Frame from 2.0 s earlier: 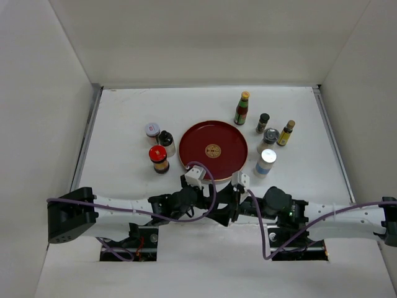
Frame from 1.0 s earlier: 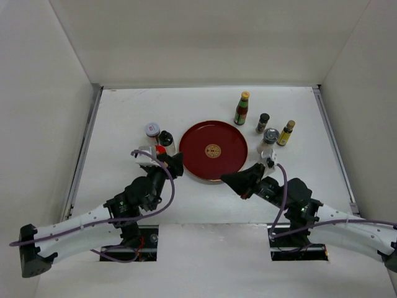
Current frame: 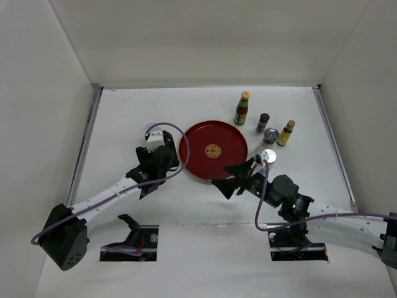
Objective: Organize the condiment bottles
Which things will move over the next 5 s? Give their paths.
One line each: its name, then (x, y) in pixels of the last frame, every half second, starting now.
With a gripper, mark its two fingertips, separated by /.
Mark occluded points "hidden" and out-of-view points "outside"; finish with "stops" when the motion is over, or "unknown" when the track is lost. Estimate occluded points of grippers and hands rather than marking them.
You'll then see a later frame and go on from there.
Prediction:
black-capped white shaker: (167, 143) (167, 143) (167, 143) (167, 143) hidden hidden hidden hidden hidden hidden (192, 143)
robot's left gripper: (150, 158)/(170, 154) (153, 159)/(169, 157) (184, 133)/(200, 133) (195, 124)/(209, 124) (186, 117)/(206, 117) (157, 138)/(177, 135) (157, 139)/(172, 136) (160, 135)/(173, 133) (184, 134)/(197, 134) (182, 134)/(202, 133) (146, 128)/(166, 121)
robot's right gripper: (212, 180)/(222, 168) (214, 176)/(225, 165) (224, 164)/(226, 162) (224, 164)/(228, 162) (228, 161)/(230, 160) (219, 168)/(227, 163) (217, 171)/(222, 167) (221, 165)/(228, 161) (224, 162)/(233, 157) stops

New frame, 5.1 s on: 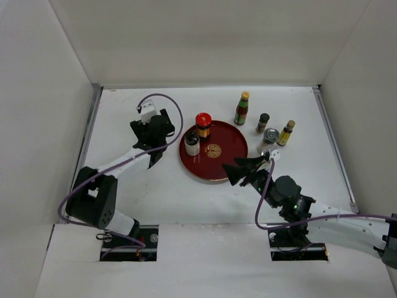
blue-labelled white shaker: (265, 163) (265, 163) (265, 163) (265, 163) (265, 163) (265, 163) (265, 163) (265, 162) (249, 147) (225, 126) (222, 122)
robot's left gripper: (144, 129)/(164, 122) (143, 130)/(160, 123) (147, 136)/(160, 131) (172, 148)/(186, 148) (188, 150)/(202, 151) (188, 147)/(210, 148) (160, 151)/(181, 147) (161, 154)/(181, 148) (161, 153)/(181, 148) (157, 154)/(177, 147) (155, 153)/(174, 146)
robot's right gripper: (222, 163)/(233, 158) (221, 164)/(233, 158) (221, 164)/(232, 158) (228, 161)/(228, 161) (228, 161)/(232, 158) (245, 143)/(264, 142) (263, 149)/(286, 153) (259, 150)/(275, 153) (247, 131)/(262, 132) (220, 111)/(233, 111) (217, 107)/(234, 108)

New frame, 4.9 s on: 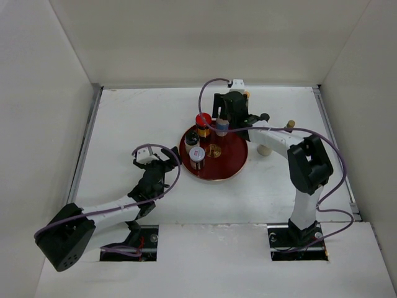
green-labelled red sauce bottle: (242, 109) (242, 109) (242, 109) (252, 107) (236, 129) (216, 140) (210, 139) stops
grey-topped glass grinder: (268, 142) (268, 142) (268, 142) (268, 142) (268, 142) (268, 142) (268, 142) (268, 142) (266, 142) hidden (233, 134)
robot's right gripper: (216, 108)/(233, 108) (234, 86)/(253, 88) (240, 97)/(250, 98) (251, 95)/(260, 96) (233, 115)/(242, 115) (211, 126)/(220, 125) (206, 121)/(224, 118) (266, 122)/(286, 130) (264, 133)/(279, 139) (255, 129)/(269, 132) (228, 125)/(242, 126)

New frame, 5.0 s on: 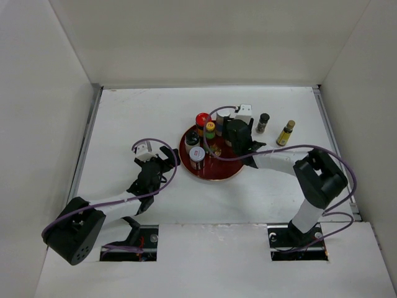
small dark spice bottle: (262, 124) (262, 124) (262, 124) hidden hidden (254, 140) (224, 154) (215, 158) stops
robot's right gripper: (227, 126)/(241, 127) (236, 110)/(255, 114) (258, 108)/(274, 114) (258, 112)/(268, 116) (262, 116)/(270, 119) (254, 122)/(263, 125) (216, 145)/(225, 145) (206, 148)/(222, 147) (257, 115)/(275, 121) (288, 116)/(304, 124) (286, 119)/(297, 124)

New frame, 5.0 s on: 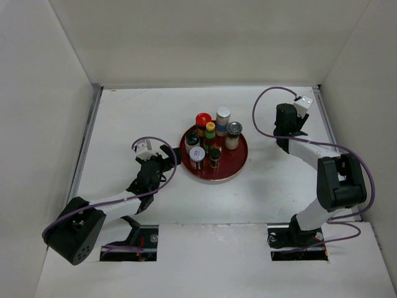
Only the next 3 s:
slim yellow-labelled bottle: hidden hidden (260, 135) (234, 149) stops
robot's left gripper: (160, 154)/(178, 148) (161, 155)/(178, 148) (157, 154)/(175, 146) (149, 157)/(167, 148) (149, 156)/(167, 147) (149, 153)/(169, 144) (145, 154)/(165, 144)
robot's right gripper: (286, 119)/(297, 124) (288, 122)/(294, 125) (264, 121)/(270, 123) (232, 137)/(239, 138) (225, 135)/(246, 136) (268, 131)/(285, 142) (273, 138)/(284, 151)

